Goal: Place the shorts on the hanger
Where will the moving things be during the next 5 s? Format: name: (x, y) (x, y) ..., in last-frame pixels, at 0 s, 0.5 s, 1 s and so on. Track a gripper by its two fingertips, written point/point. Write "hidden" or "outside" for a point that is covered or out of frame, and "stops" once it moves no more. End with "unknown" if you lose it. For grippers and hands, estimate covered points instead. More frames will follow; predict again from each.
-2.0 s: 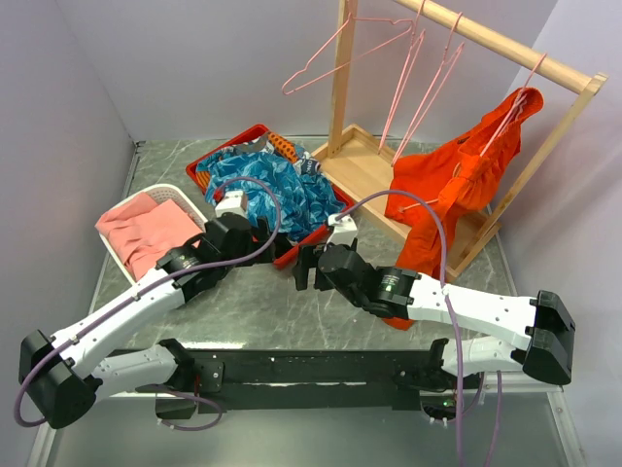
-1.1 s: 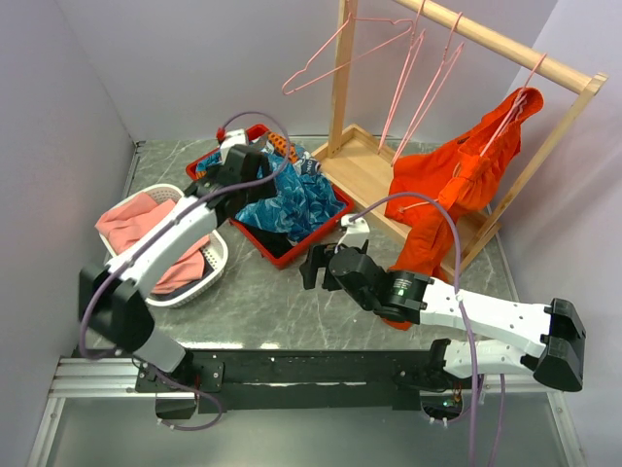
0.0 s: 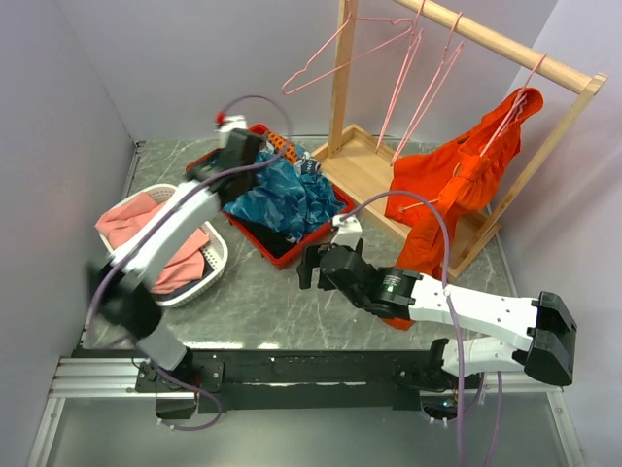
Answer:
blue patterned shorts: (279, 197) (257, 209) (258, 213) (259, 214) (259, 214) (262, 210) (269, 199) (268, 192) (267, 190) stops
robot's left gripper: (243, 179)/(243, 179) (188, 210)/(188, 210) (188, 232)/(211, 222) (210, 247)/(238, 240) (221, 251)/(246, 247) (228, 240)/(237, 239) (215, 185)/(215, 185) (208, 147)/(208, 147) (206, 149)/(206, 149) (195, 149)/(195, 149) (202, 153)/(202, 153)
robot's right gripper: (300, 267)/(332, 263) (285, 237)/(317, 235) (276, 231)/(305, 230) (277, 221)/(280, 221) (277, 216)/(277, 216) (284, 216)/(284, 216) (276, 211)/(301, 211) (253, 223)/(287, 221) (220, 176)/(259, 182) (210, 173)/(248, 181) (247, 209)/(279, 214)

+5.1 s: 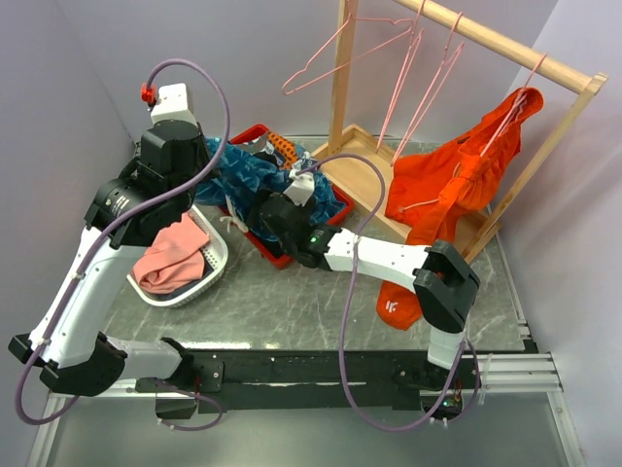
blue patterned shorts: (262, 188) (254, 183) (244, 188) (247, 182) (251, 230) (262, 290) stops
robot's left gripper: (203, 153)/(203, 153) (192, 146)/(192, 146) (183, 139)/(183, 139) (128, 83)/(128, 83) (220, 190)/(220, 190) (220, 223)/(228, 221) (210, 220)/(241, 212) (203, 216)/(235, 209) stops
robot's right gripper: (253, 208)/(285, 214) (271, 208)/(296, 214) (290, 186)/(290, 186) (335, 114)/(335, 114) (322, 202)/(322, 202) (299, 224)/(328, 222) (355, 140)/(384, 149) (409, 107)/(432, 121) (412, 106)/(427, 115) (424, 120)/(424, 120) (427, 117)/(427, 117)

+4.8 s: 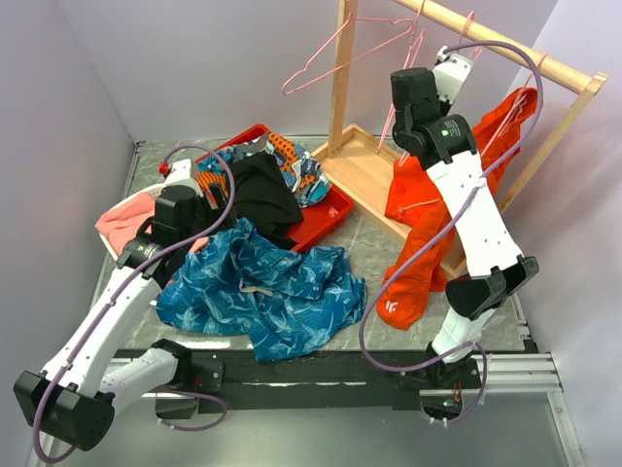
pink wire hanger: (443, 92) (439, 100) (440, 95) (446, 85) (450, 104) (433, 166) (432, 204) (406, 230) (358, 263) (316, 274) (301, 272)
robot's left gripper: (204, 217)/(234, 210) (204, 219)/(234, 212) (204, 219)/(234, 212) (204, 219)/(234, 212) (204, 219)/(234, 212) (201, 228)/(230, 221) (201, 233)/(225, 226) (203, 237)/(224, 230) (202, 239)/(224, 233) (217, 249)/(234, 248) (220, 246)/(230, 245)
robot's right gripper: (427, 119)/(427, 119) (425, 123)/(425, 123) (429, 121)/(429, 121) (435, 108)/(435, 108) (441, 124)/(441, 124) (423, 189)/(423, 189) (428, 230)/(428, 230) (411, 241)/(411, 241) (374, 284)/(374, 284) (331, 293)/(331, 293) (317, 286)/(317, 286)

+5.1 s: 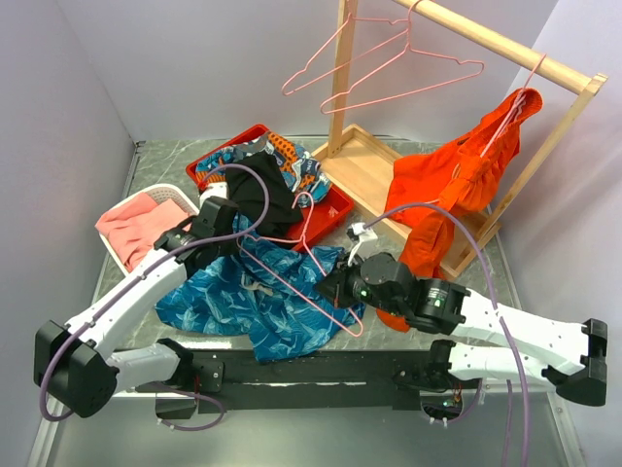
pink wire hanger: (298, 271) (284, 273) (267, 270) (250, 268) (250, 268) (250, 268) (246, 271) (248, 267) (246, 262) (246, 258) (248, 243)
robot's left gripper: (224, 243)/(227, 243) (226, 234)/(226, 234) (228, 227)/(228, 227) (211, 231)/(226, 232) (223, 233)/(242, 238) (237, 223)/(242, 224) (229, 222)/(230, 222) (224, 219)/(225, 219) (221, 215)/(222, 215) (218, 213)/(218, 213) (210, 196)/(210, 196)
robot's right gripper: (314, 286)/(314, 286) (297, 289)/(297, 289) (265, 275)/(265, 275) (251, 276)/(251, 276) (250, 277)/(250, 277) (249, 278)/(249, 278) (262, 264)/(280, 255) (295, 294)/(310, 288) (294, 312)/(313, 303) (303, 285)/(309, 284) (303, 260)/(303, 260)

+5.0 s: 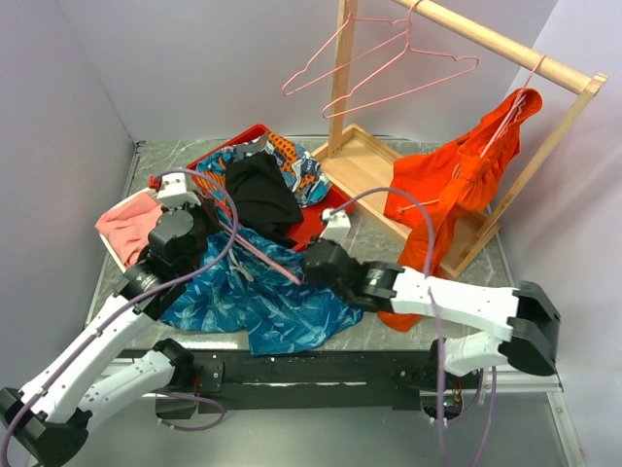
blue patterned shorts: (259, 287) (266, 282) (268, 279) (271, 274) (274, 268) (278, 266) (280, 274) (281, 277) (281, 277) (285, 277) (297, 261)
pink wire hanger: (248, 244) (253, 222) (253, 218) (255, 203) (260, 187) (276, 183) (292, 198) (301, 204) (301, 204) (312, 208) (345, 190)
robot's left gripper: (210, 198)/(211, 198) (207, 182)/(207, 181) (205, 182)/(206, 181) (233, 180)/(234, 180) (247, 150)/(248, 149) (272, 147)/(273, 147) (291, 162)/(292, 162) (298, 164)/(299, 164) (303, 164)/(304, 164) (301, 165)/(326, 170) (268, 141)/(315, 145)
robot's right gripper: (303, 261)/(303, 261) (323, 260)/(323, 260) (322, 249)/(322, 249) (304, 231)/(304, 231) (304, 200)/(305, 200) (334, 206)/(354, 195) (323, 245)/(352, 227) (321, 268)/(349, 247) (323, 266)/(344, 253) (332, 257)/(333, 257) (350, 249)/(351, 248)

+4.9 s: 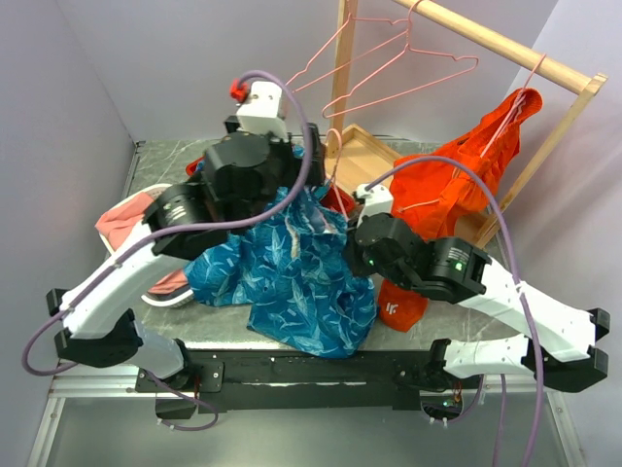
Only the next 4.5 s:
blue patterned shorts: (288, 268) (332, 234) (376, 219) (392, 202) (405, 187) (414, 180) (409, 186) stops
pink wire hanger: (330, 195) (403, 172) (443, 148) (453, 114) (460, 85) (472, 74) (464, 82) stops
robot's left gripper: (278, 142)/(324, 147) (234, 132)/(280, 132) (245, 136)/(290, 139) (249, 142)/(294, 146) (250, 143)/(296, 148) (251, 142)/(298, 148) (254, 146)/(301, 153) (255, 167)/(299, 175) (259, 206)/(299, 211) (255, 239)/(290, 242)
robot's right gripper: (344, 251)/(345, 251) (395, 231)/(396, 231) (413, 204)/(414, 205) (400, 165)/(401, 165) (416, 147)/(418, 147) (425, 132)/(426, 133) (422, 140)/(424, 140) (400, 138)/(431, 158) (388, 165)/(421, 182) (348, 239)/(374, 233)

